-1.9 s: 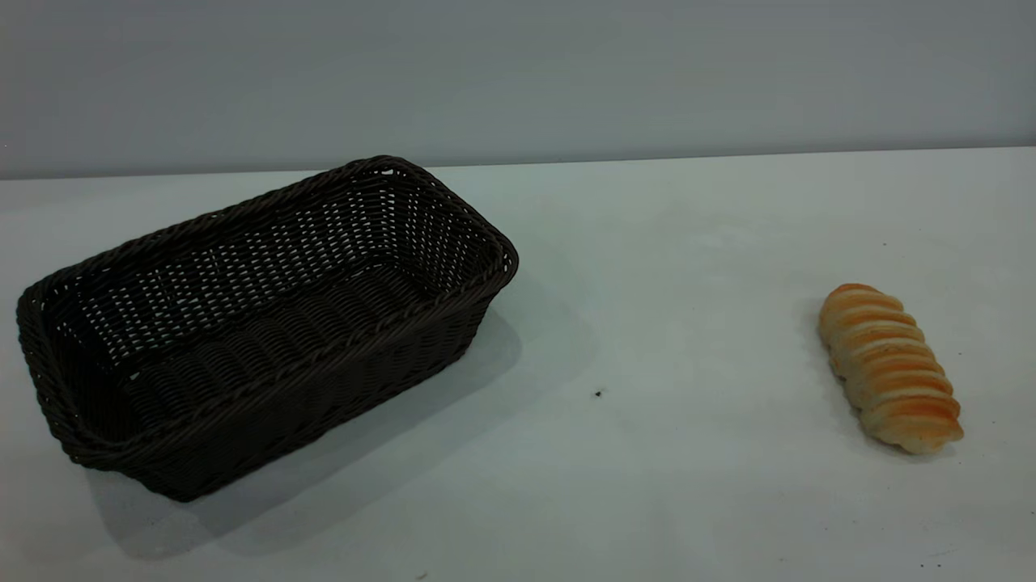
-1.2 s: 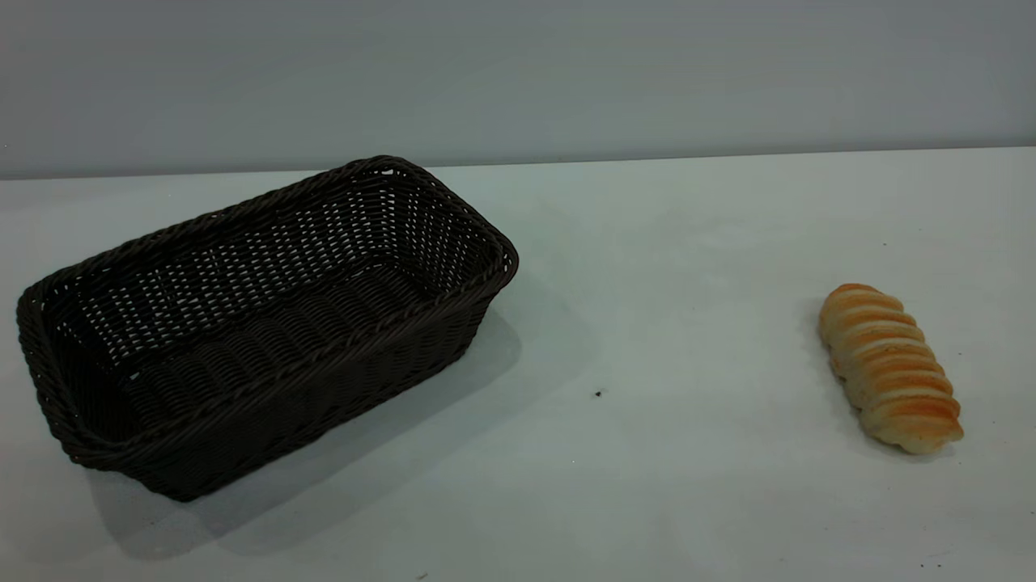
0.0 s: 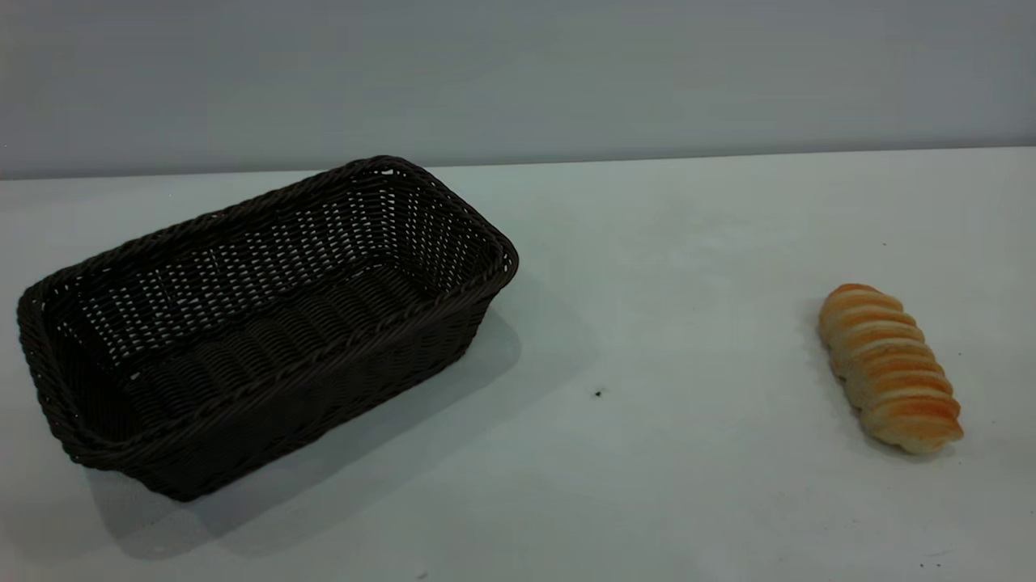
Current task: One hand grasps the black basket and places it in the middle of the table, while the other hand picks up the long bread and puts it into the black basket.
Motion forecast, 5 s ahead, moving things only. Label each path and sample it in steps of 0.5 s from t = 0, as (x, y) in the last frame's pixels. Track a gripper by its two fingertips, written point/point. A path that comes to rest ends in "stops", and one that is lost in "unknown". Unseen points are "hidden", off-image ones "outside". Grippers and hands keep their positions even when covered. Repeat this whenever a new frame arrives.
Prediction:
black wicker basket: (267, 325) (267, 325) (267, 325) (267, 325) (267, 325) (287, 310) (342, 298) (410, 325) (420, 334) stops
robot's left gripper: outside outside outside outside/(66, 314) (39, 441)/(125, 399) (112, 425)/(140, 409) (161, 315)/(188, 308) (259, 344)/(283, 339) (240, 348)/(298, 334) (157, 135)/(230, 118) (68, 0)/outside
robot's right gripper: outside outside outside outside outside outside outside outside outside outside (922, 256)/(968, 262)

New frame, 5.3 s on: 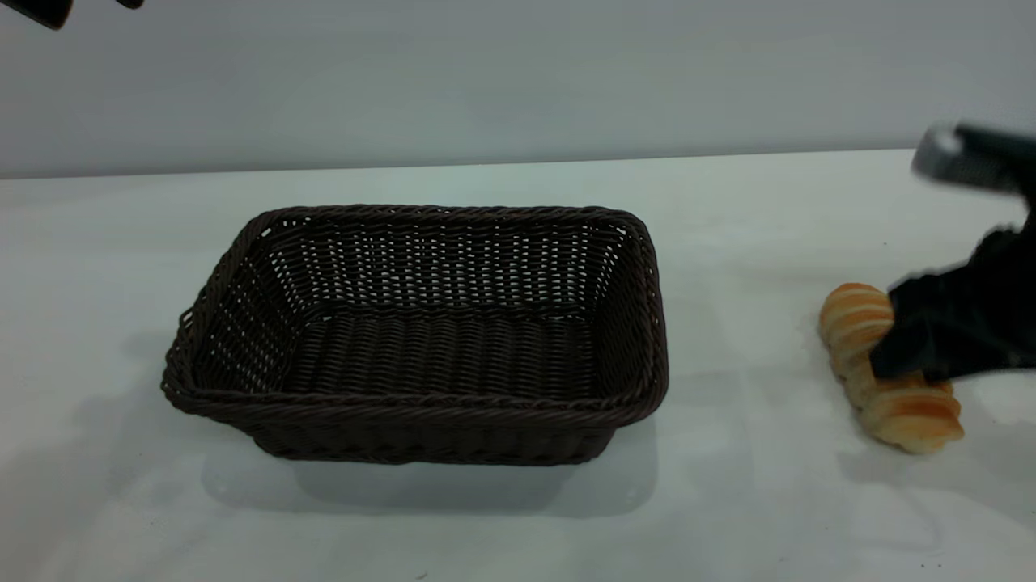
long ridged bread: (889, 369) (893, 366) (878, 250) (584, 220) (502, 303) (492, 365) stops
robot's left gripper: (64, 7)/outside (58, 17)/outside (56, 22)/(139, 1) (57, 22)/(139, 1) (44, 37)/(127, 19) outside outside outside outside outside outside
robot's right gripper: (882, 362)/(924, 364) (918, 414)/(923, 414) (923, 297)/(927, 298) (599, 235)/(602, 235) (534, 257)/(574, 256) (976, 160)/(1032, 146) outside outside outside outside outside

